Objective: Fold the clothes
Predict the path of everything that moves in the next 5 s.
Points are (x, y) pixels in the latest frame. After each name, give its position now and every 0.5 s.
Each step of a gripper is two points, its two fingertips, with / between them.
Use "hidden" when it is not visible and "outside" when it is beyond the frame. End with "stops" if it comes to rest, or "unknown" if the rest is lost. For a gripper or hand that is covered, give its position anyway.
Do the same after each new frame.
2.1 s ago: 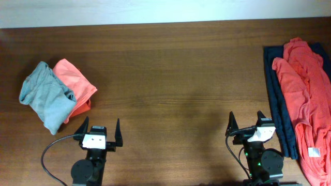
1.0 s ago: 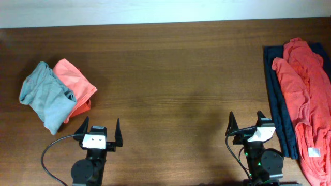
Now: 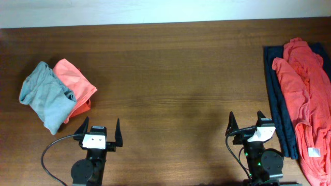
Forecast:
red T-shirt with white print: (307, 106) (307, 106) (307, 106) (307, 106) (307, 106) (307, 103) (305, 99) (284, 91) (245, 88) stops
navy blue garment: (299, 100) (299, 100) (299, 100) (299, 100) (299, 100) (299, 100) (299, 100) (297, 99) (286, 97) stops
robot's left gripper: (88, 117)/(116, 119) (88, 117)/(116, 119) (80, 114)/(111, 116) (78, 95)/(110, 97) (91, 95)/(120, 99) (91, 95)/(120, 99) (91, 96)/(120, 99) (91, 95)/(120, 99) (91, 95)/(120, 99) (101, 94)/(128, 99) (101, 94)/(128, 98)
robot's right gripper: (232, 113)/(258, 112) (232, 113)/(258, 112) (236, 114)/(264, 114) (238, 103)/(267, 105) (289, 91)/(314, 104) (298, 117)/(316, 132) (306, 113)/(307, 114) (211, 77)/(212, 77) (186, 66)/(211, 61) (205, 72)/(227, 63) (197, 81)/(220, 70)

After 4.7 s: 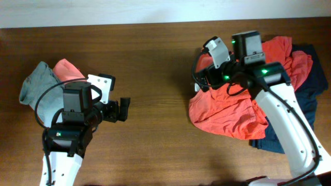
red T-shirt with white print: (246, 88) (245, 88) (245, 88) (245, 88) (244, 87) (243, 85) (243, 86) (243, 86) (241, 86) (219, 83) (219, 83)
robot's left gripper: (101, 94)/(128, 99) (101, 94)/(128, 98) (109, 84)/(135, 90) (166, 82)/(182, 97) (182, 76)/(197, 95) (173, 55)/(194, 69) (183, 56)/(183, 56) (179, 69)/(179, 69) (171, 65)/(171, 65) (97, 61)/(120, 59) (150, 98)/(171, 101)
robot's right gripper: (194, 77)/(214, 64) (195, 89)/(216, 75) (176, 88)/(196, 68) (166, 85)/(185, 64) (169, 85)/(188, 65) (164, 72)/(183, 54) (164, 69)/(184, 52) (165, 72)/(188, 56) (214, 54)/(243, 48) (241, 69)/(270, 68) (241, 75)/(270, 72)

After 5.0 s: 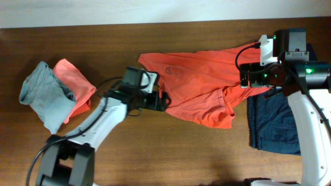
red T-shirt with white print: (219, 83) (219, 83) (212, 83) (199, 83) (186, 83) (186, 83) (190, 83) stops
navy blue garment: (283, 99) (283, 99) (279, 99) (273, 99) (266, 99) (266, 99) (295, 101) (300, 105) (305, 108) stops
robot's left gripper: (150, 98)/(171, 101) (168, 106)/(186, 107) (144, 106)/(144, 106) (117, 103)/(118, 103) (117, 103)/(117, 103) (117, 103)/(117, 103) (117, 103)/(117, 103) (108, 100)/(119, 97) (116, 111)/(130, 107) (117, 108)/(129, 102) (120, 103)/(131, 97)
robot's right gripper: (241, 75)/(270, 72) (241, 75)/(270, 72) (241, 75)/(270, 72) (245, 79)/(268, 79) (271, 82)/(273, 83) (268, 88)/(270, 89) (302, 94)/(304, 96) (296, 73)/(304, 79) (249, 69)/(259, 71) (246, 70)/(256, 72) (246, 70)/(256, 72)

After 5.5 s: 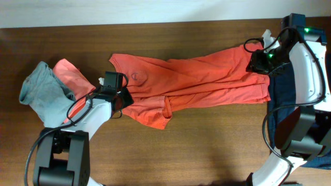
red T-shirt with white print: (190, 84) (186, 87) (181, 90) (175, 91) (175, 91) (175, 91) (175, 91) (173, 86) (172, 86) (186, 106) (175, 52)
robot's left gripper: (118, 102)/(128, 97) (122, 102)/(122, 102) (104, 110)/(104, 110) (103, 109)/(103, 109) (103, 109)/(103, 109) (103, 109)/(103, 109) (103, 109)/(103, 109) (105, 108)/(105, 108) (76, 87)/(76, 87) (64, 80)/(64, 80) (93, 9)/(93, 9)
robot's right gripper: (246, 70)/(256, 72) (246, 70)/(257, 72) (246, 77)/(260, 80) (239, 100)/(250, 102) (243, 102)/(255, 103) (241, 106)/(253, 108) (242, 108)/(249, 109) (247, 98)/(248, 98) (289, 70)/(289, 70) (310, 62)/(310, 62) (279, 27)/(279, 27)

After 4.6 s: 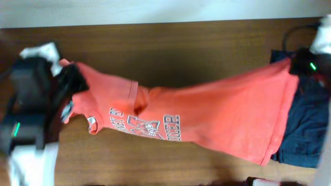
red T-shirt with white print: (189, 110) (172, 38) (181, 47) (177, 75) (177, 85) (176, 78) (176, 74) (176, 71) stops
robot's left gripper: (74, 67)/(74, 67) outside (97, 55)/(97, 55) (114, 116)/(114, 116) (115, 135)/(115, 135) (105, 105)/(105, 105) (99, 94)/(99, 94) (101, 86)/(101, 86) (97, 82)/(103, 80) (108, 93)/(118, 89) (126, 109)/(137, 108)
robot's right gripper: (296, 56)/(296, 56) (293, 8)/(293, 8) (281, 55)/(281, 55) (262, 103)/(262, 103) (265, 125)/(265, 125) (269, 98)/(269, 98) (267, 89)/(267, 89) (262, 80)/(262, 80) (247, 76)/(250, 77) (247, 87)/(250, 88) (247, 88)/(250, 88)

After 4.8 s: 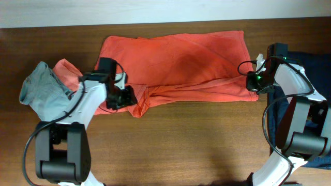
red T-shirt with white print: (175, 70) (175, 70) (175, 70) (175, 70) (175, 70) (175, 70) (176, 71) (177, 76) (179, 90) (180, 97) (179, 98)
robot's left gripper: (127, 105)/(137, 102) (129, 108)/(129, 108) (131, 96)/(131, 96) (104, 70)/(112, 66) (105, 96)/(114, 93) (107, 100)/(117, 98) (104, 101)/(118, 97) (109, 105)/(117, 103) (108, 127)/(116, 125) (109, 132)/(116, 130) (94, 104)/(114, 99)
robot's right gripper: (247, 88)/(250, 88) (247, 88)/(250, 88) (247, 88)/(250, 89) (247, 88)/(251, 89) (246, 88)/(255, 90) (250, 90)/(260, 93) (246, 93)/(249, 94) (252, 102)/(252, 102) (258, 121)/(258, 121) (257, 127)/(257, 127) (267, 92)/(279, 95)

